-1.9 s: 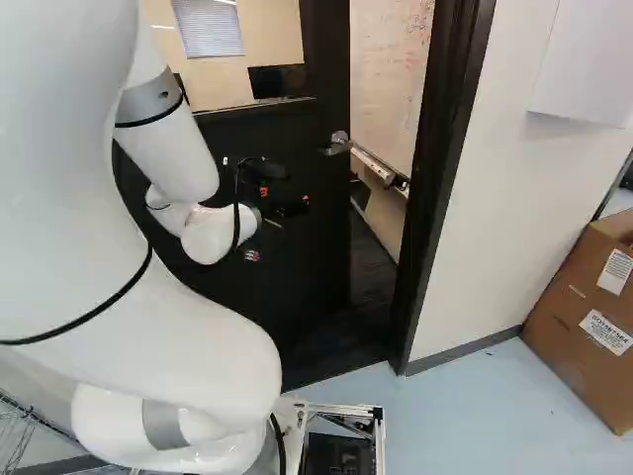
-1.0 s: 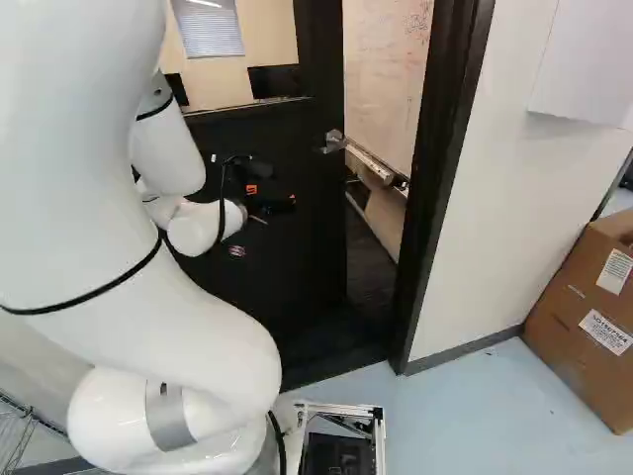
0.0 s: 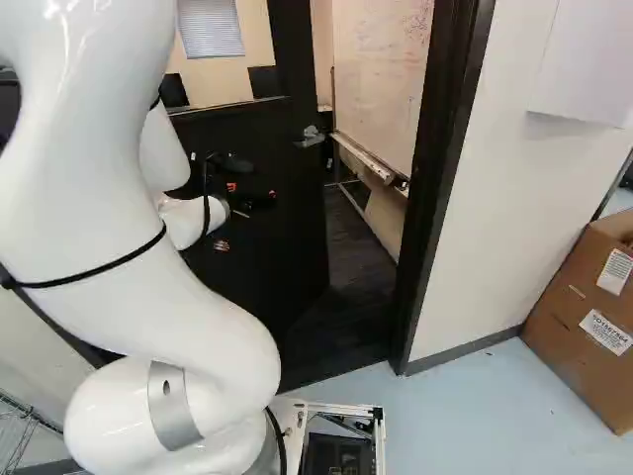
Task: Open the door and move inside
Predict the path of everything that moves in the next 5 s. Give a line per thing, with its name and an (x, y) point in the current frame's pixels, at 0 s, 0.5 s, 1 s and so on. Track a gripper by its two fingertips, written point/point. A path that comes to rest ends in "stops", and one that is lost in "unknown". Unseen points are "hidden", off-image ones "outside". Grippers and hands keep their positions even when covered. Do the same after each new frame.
dark door with window and lever handle: (211, 173) (204, 172) (198, 170) (192, 168) (186, 167) (179, 166) (172, 165) (166, 164) (156, 163) (148, 163) (140, 164)
black robot gripper: (273, 194)/(275, 201) (264, 191)/(266, 198) (256, 188)/(258, 195) (247, 185)/(249, 192) (241, 184)/(243, 190) (235, 180)/(238, 186) (229, 175)/(232, 181) (221, 170)/(226, 175) (211, 167)/(216, 172) (206, 165)/(212, 170) (201, 165)/(207, 170)

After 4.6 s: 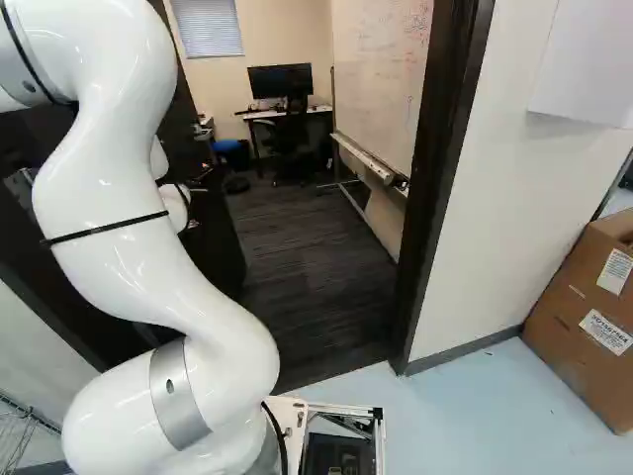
dark door with window and lever handle: (146, 163) (139, 164) (131, 165) (123, 165) (116, 166) (115, 167) (115, 168) (115, 168) stops
black robot gripper: (206, 165)/(212, 170) (200, 165)/(206, 170) (194, 165)/(200, 170) (188, 165)/(195, 169) (203, 164)/(210, 168) (215, 165)/(222, 170) (227, 167)/(234, 171) (239, 168)/(245, 173) (265, 182)/(271, 188) (291, 195)/(297, 203) (306, 211)/(312, 220)

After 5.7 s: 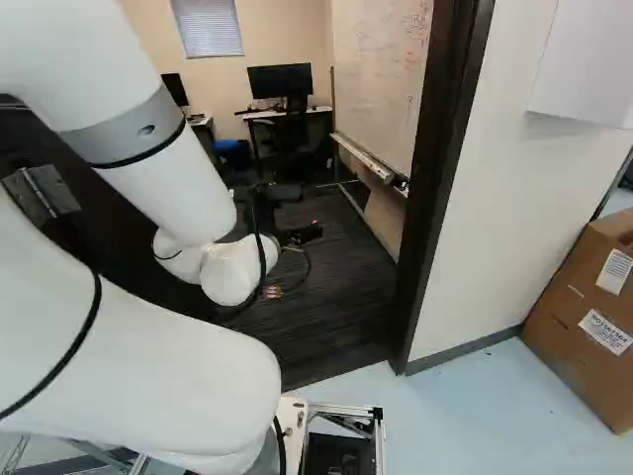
dark door with window and lever handle: (116, 173) (116, 173) (110, 177) (104, 182) (98, 186) (94, 200) (96, 220) (94, 243) (87, 267) (74, 283) (62, 300)

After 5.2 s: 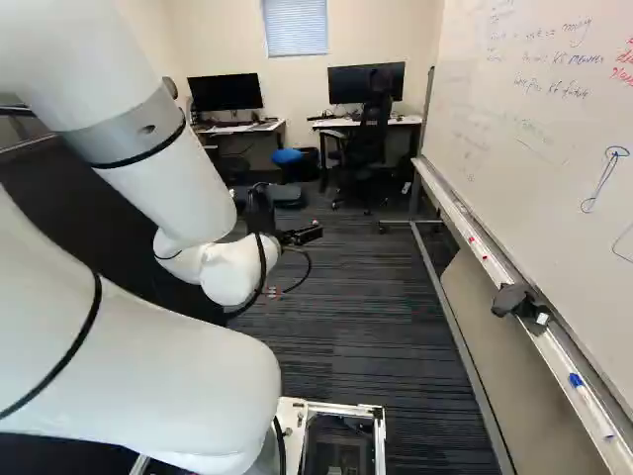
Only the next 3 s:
dark door with window and lever handle: (57, 307) (34, 341) (20, 369) (10, 401) hidden hidden hidden

